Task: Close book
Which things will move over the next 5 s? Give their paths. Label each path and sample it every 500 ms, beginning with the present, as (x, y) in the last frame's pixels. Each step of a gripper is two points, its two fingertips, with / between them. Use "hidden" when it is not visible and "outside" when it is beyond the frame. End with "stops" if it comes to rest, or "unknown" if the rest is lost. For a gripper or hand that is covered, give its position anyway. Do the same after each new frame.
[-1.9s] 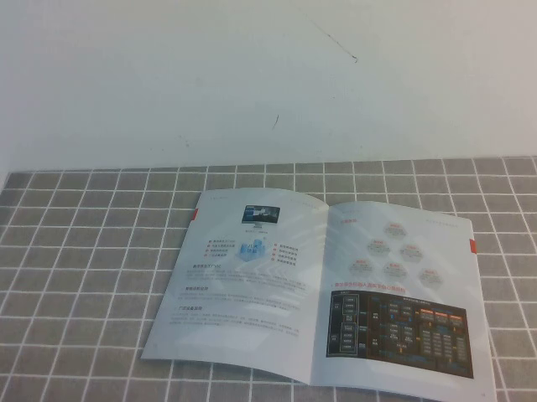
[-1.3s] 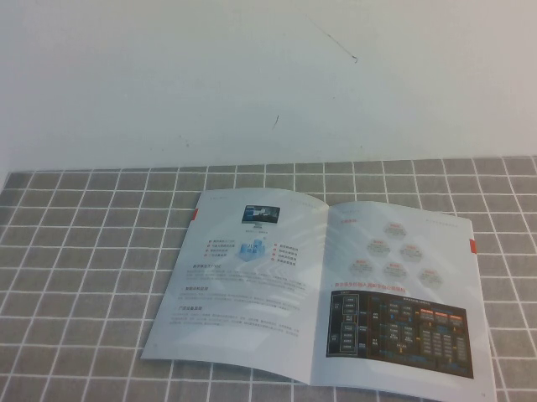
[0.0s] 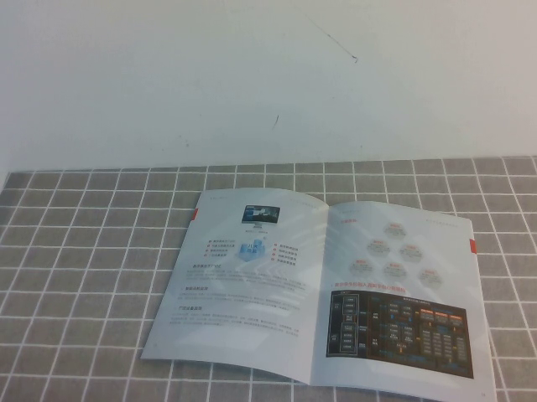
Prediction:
white logistics brochure book: (323, 292) (323, 292) (323, 292) (323, 292) (323, 292) (323, 292) (323, 292) (322, 292) (335, 289) (357, 289) (393, 295)
left gripper: outside outside outside outside outside (102, 268)/(102, 280) (152, 272)/(150, 284) (177, 255)/(175, 265) (205, 273)/(203, 282) (245, 274)/(242, 284) (303, 248)/(301, 260)
right gripper: outside outside outside outside outside outside (472, 290)/(477, 301) (461, 329)/(464, 340) (459, 327)/(462, 338) (461, 321)/(465, 332) (470, 311)/(474, 322)

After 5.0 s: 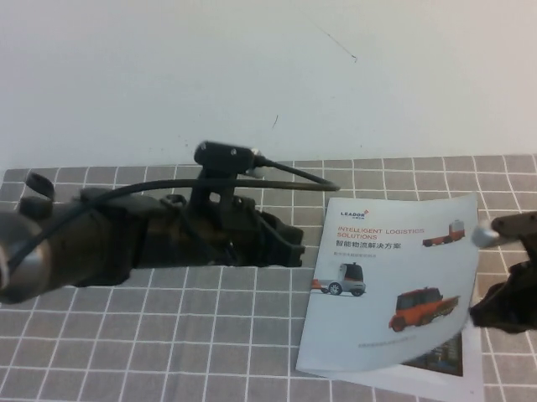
left gripper: (303, 248)/(301, 260) (167, 223)/(165, 240) (51, 267)/(51, 286) (17, 320)/(22, 330) (17, 328)/(23, 337) (11, 338)/(17, 345) outside outside outside outside outside

